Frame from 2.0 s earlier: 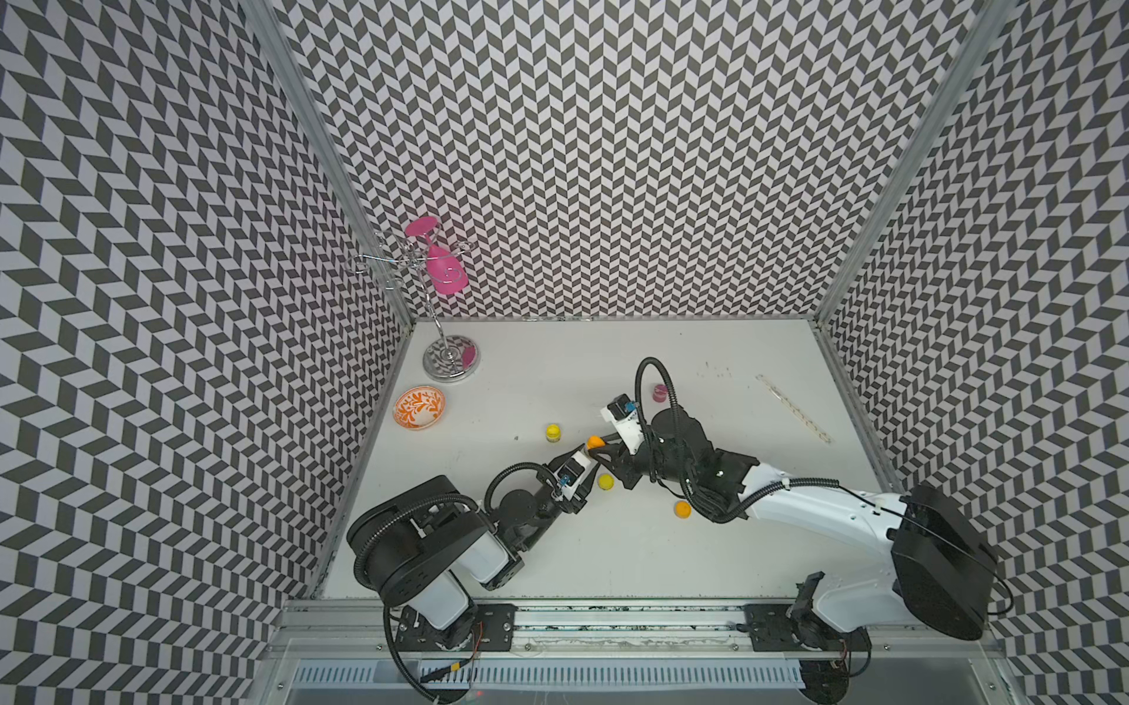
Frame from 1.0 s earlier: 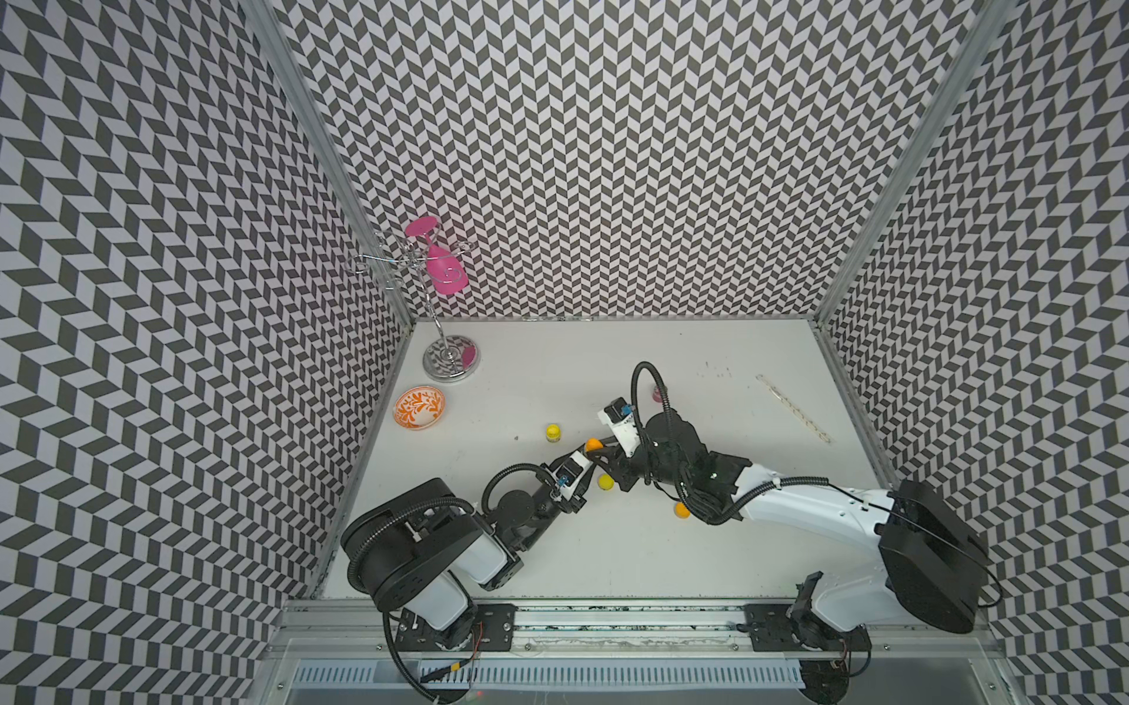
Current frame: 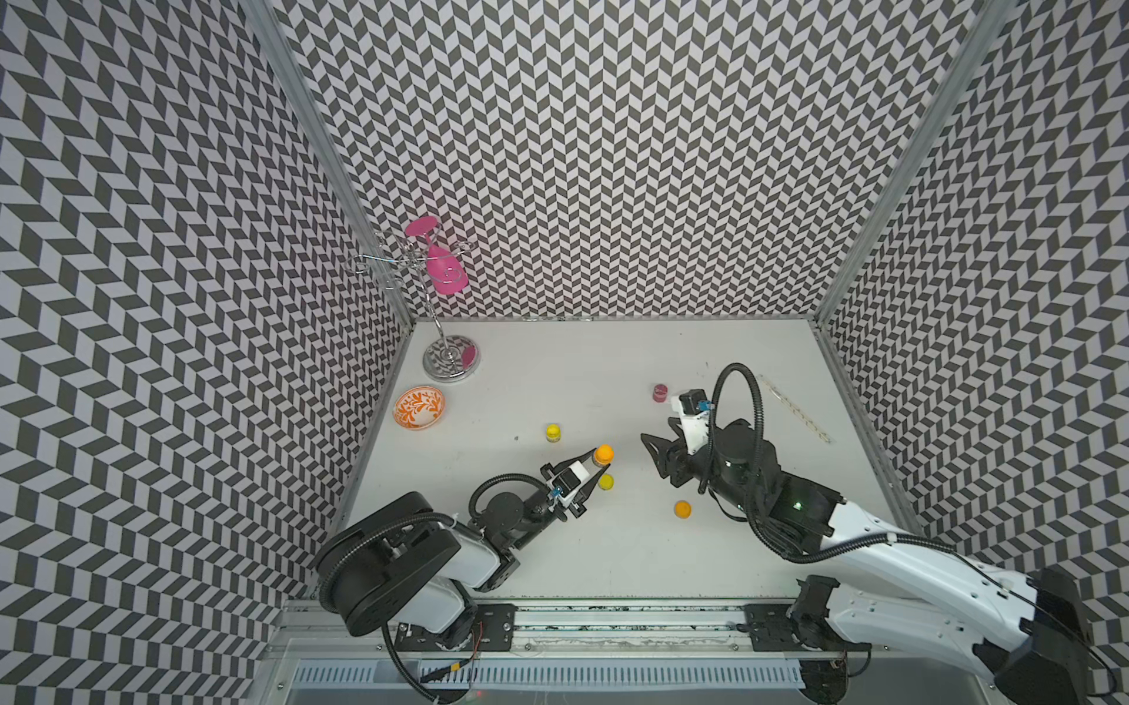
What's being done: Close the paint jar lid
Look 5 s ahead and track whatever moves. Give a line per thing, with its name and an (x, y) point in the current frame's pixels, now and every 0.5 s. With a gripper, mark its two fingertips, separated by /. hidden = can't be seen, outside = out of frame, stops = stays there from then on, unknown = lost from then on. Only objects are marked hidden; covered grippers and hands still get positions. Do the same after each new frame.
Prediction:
orange jar lid: (683, 509) (683, 509) hidden hidden hidden hidden hidden hidden hidden (659, 449) (626, 409)
robot's right gripper: (643, 435)/(668, 421) (672, 488)/(697, 481) (675, 507)/(698, 502) (674, 509)/(694, 505) (675, 509)/(691, 506) (674, 507)/(687, 504) (673, 508)/(690, 505) (674, 509)/(690, 506) (674, 499)/(687, 496) (657, 453)/(669, 447) (622, 415)/(633, 408)

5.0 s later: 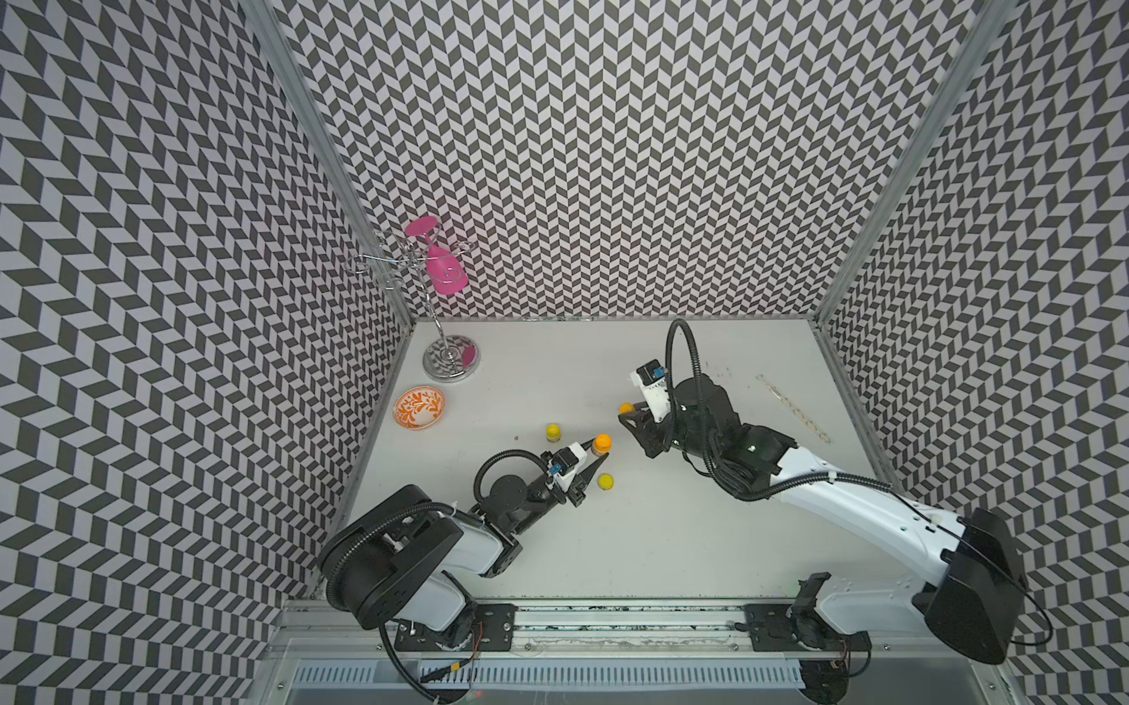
orange paint jar: (602, 444) (593, 433) (602, 444) (602, 444) (603, 444) (603, 446) (598, 448) (582, 450) (570, 451) stops
orange jar lid: (626, 409) (620, 433) (614, 437) (612, 439) (610, 440) (607, 443) (602, 446) (585, 448) (571, 450) stops
robot's left gripper: (597, 440)/(607, 452) (591, 433)/(601, 444) (600, 441)/(609, 453) (600, 440)/(610, 452) (602, 441)/(611, 453) (602, 444)/(611, 457) (599, 449)/(608, 462) (584, 451)/(594, 462) (562, 452)/(573, 462) stops
robot's right gripper: (622, 415)/(633, 408) (616, 441)/(624, 432) (610, 445)/(618, 434) (609, 446)/(616, 436) (608, 447)/(615, 436) (604, 450)/(611, 439) (601, 456)/(608, 445) (588, 457)/(595, 446) (565, 460)/(575, 452) stops

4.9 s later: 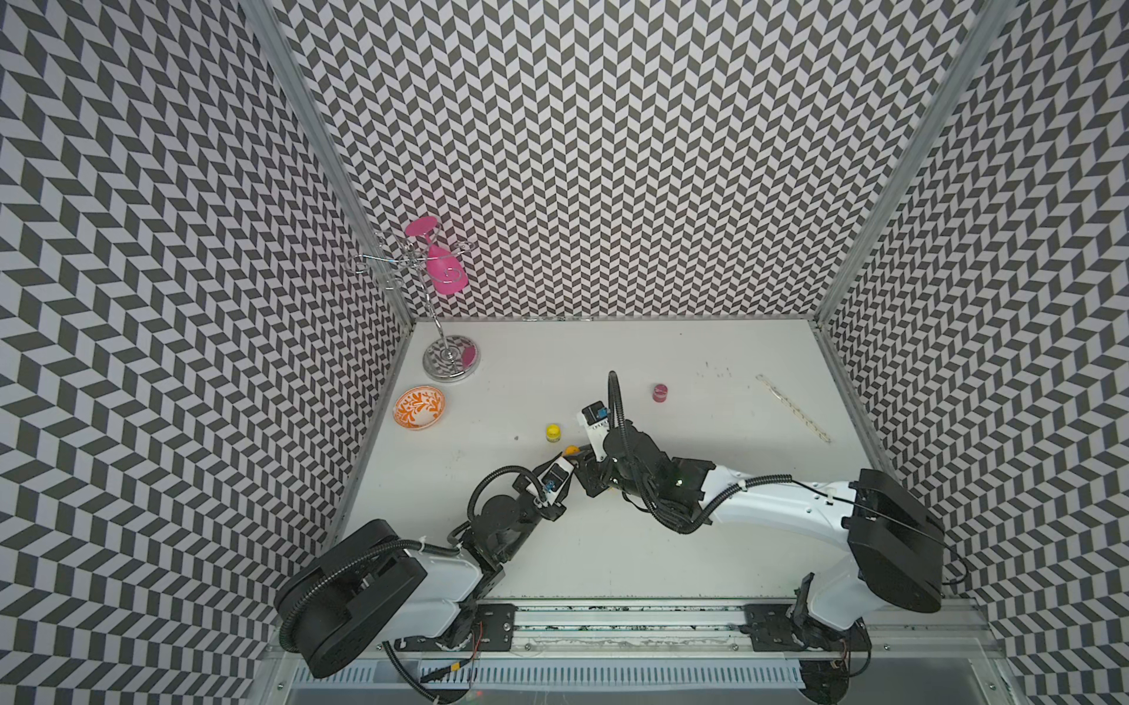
orange paint jar: (570, 453) (583, 455) (588, 440) (609, 461) (624, 488) stops
orange jar lid: (571, 451) (585, 453) (589, 439) (610, 460) (624, 486) stops
robot's left gripper: (565, 454)/(576, 463) (579, 456)/(589, 467) (585, 435)/(595, 446) (606, 452)/(614, 466) (625, 488)/(627, 505) stops
robot's right gripper: (565, 460)/(577, 453) (573, 465)/(593, 454) (596, 478)/(623, 460) (633, 466)/(659, 440) (626, 497)/(637, 461) (619, 510)/(625, 479) stops

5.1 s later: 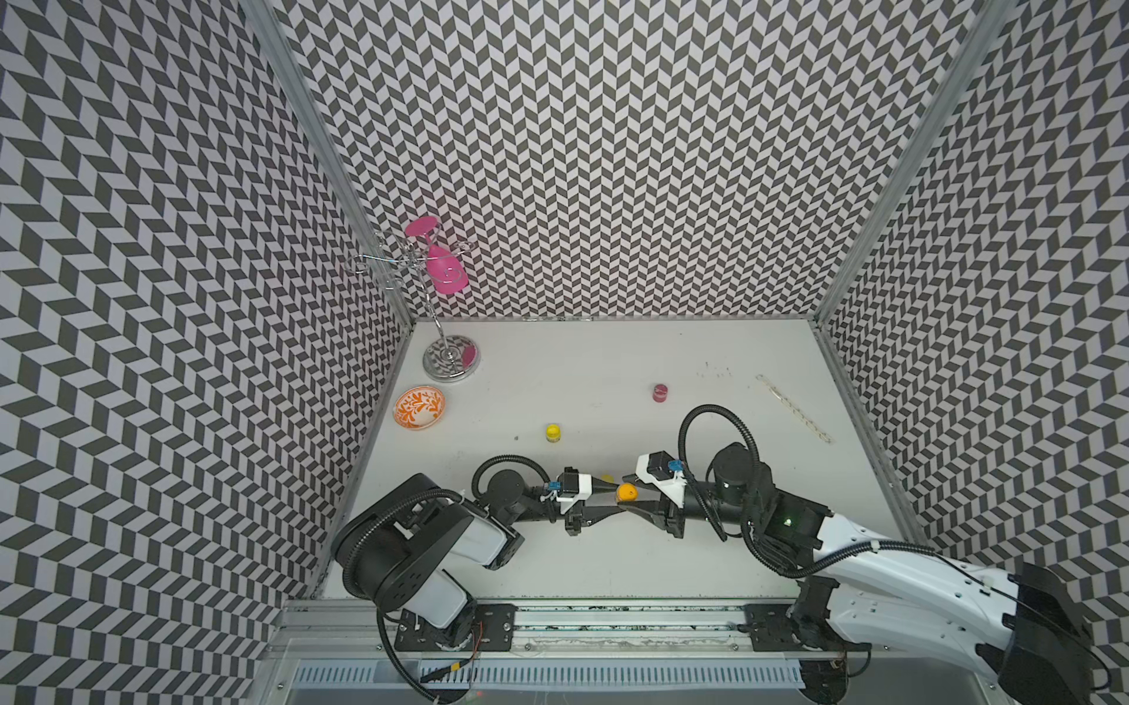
orange paint jar: (626, 493) (626, 492) (614, 470) (598, 459) (590, 451) (586, 436) (618, 469) (632, 499) (633, 504) (633, 501) (629, 488)
orange jar lid: (626, 492) (626, 490) (615, 469) (600, 457) (591, 449) (587, 435) (620, 467) (632, 498) (633, 504) (633, 500) (629, 486)
robot's left gripper: (627, 490)/(628, 507) (627, 489)/(628, 506) (617, 466)/(624, 482) (591, 455)/(602, 467) (584, 455)/(595, 466) (580, 433)/(592, 443) (617, 460)/(624, 475) (633, 498)/(634, 516) (634, 498)/(634, 516) (634, 496)/(635, 515) (629, 483)/(632, 500)
robot's right gripper: (619, 502)/(623, 480) (619, 499)/(623, 481) (610, 471)/(617, 456) (590, 458)/(602, 449) (586, 459)/(598, 453) (605, 499)/(636, 480) (650, 456)/(678, 429) (630, 510)/(638, 472) (626, 512)/(630, 482) (626, 507)/(629, 488) (622, 493)/(627, 476)

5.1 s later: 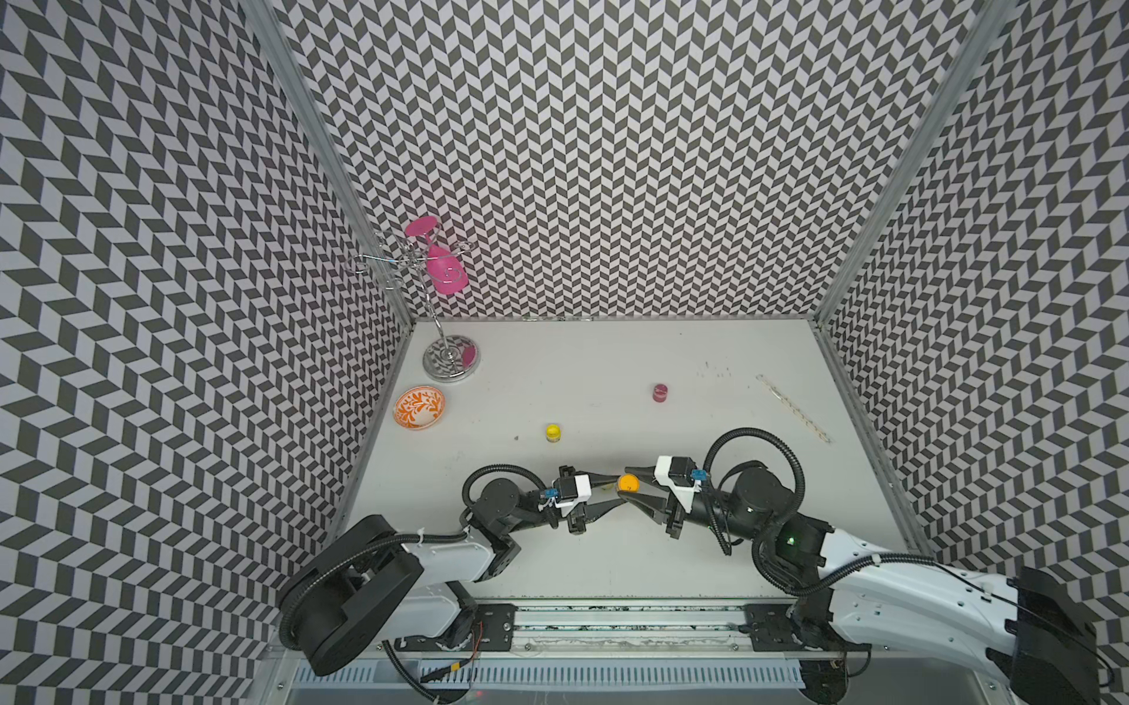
orange paint jar: (628, 485) (608, 455) (584, 427) (580, 418) (630, 485) (630, 501) stops
orange jar lid: (628, 483) (608, 453) (584, 425) (580, 416) (630, 483) (630, 499) stops
robot's left gripper: (627, 479)/(631, 496) (597, 441)/(608, 452) (580, 427)/(593, 435) (575, 418)/(588, 426) (628, 482)/(631, 497) (630, 501)/(631, 516) stops
robot's right gripper: (619, 490)/(625, 472) (594, 446)/(607, 439) (590, 462)/(619, 451) (632, 478)/(668, 461) (644, 480)/(664, 433) (630, 506)/(630, 464) (622, 506)/(621, 476) (620, 506)/(619, 481) (620, 505)/(619, 482) stops

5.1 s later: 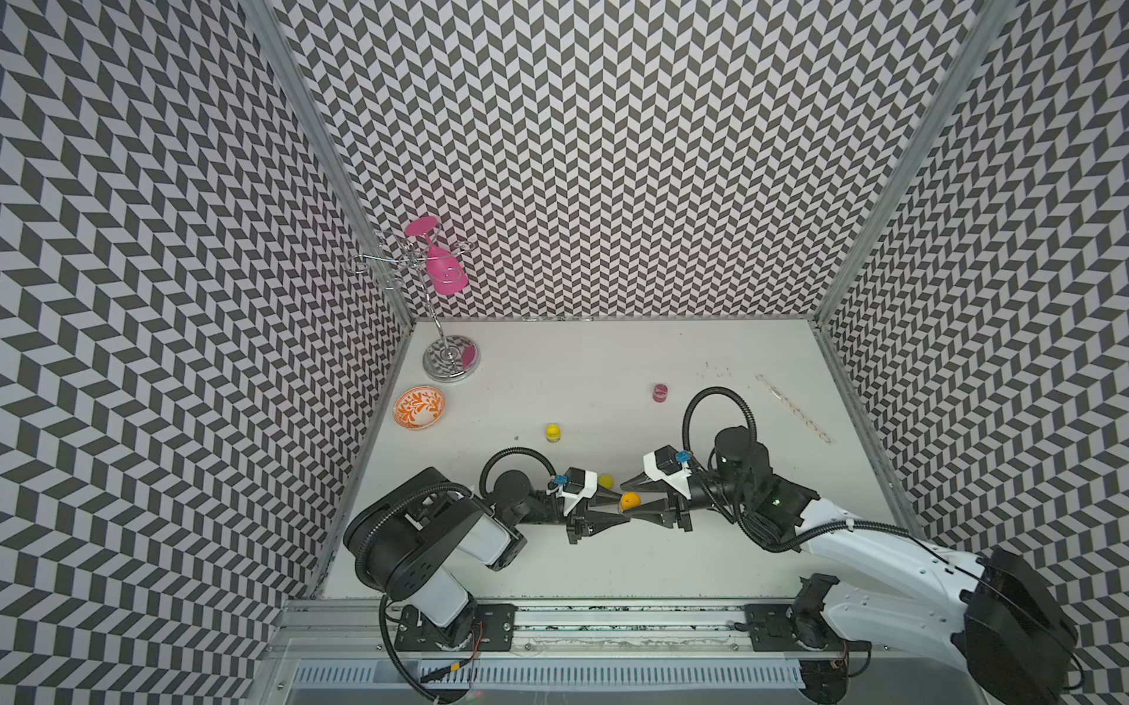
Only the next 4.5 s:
orange paint jar: (630, 501) (630, 501) (627, 497) (618, 478) (605, 439) (605, 438) (595, 435) (606, 453) (626, 493) (633, 506)
orange jar lid: (630, 499) (630, 499) (627, 495) (618, 477) (607, 437) (606, 437) (595, 434) (606, 451) (626, 491) (633, 506)
robot's left gripper: (630, 501)/(630, 517) (630, 501)/(630, 517) (630, 499)/(630, 515) (621, 480)/(624, 496) (598, 430)/(609, 441) (600, 436)/(611, 447) (589, 435)/(601, 445) (587, 435)/(598, 446) (633, 496)/(634, 512) (634, 508)/(633, 524)
robot's right gripper: (623, 513)/(621, 490) (622, 509)/(622, 484) (621, 505)/(621, 488) (610, 489)/(614, 473) (591, 437)/(603, 428) (595, 441)/(608, 434) (582, 487)/(605, 464) (628, 490)/(653, 464) (641, 491)/(655, 454) (627, 520)/(630, 485)

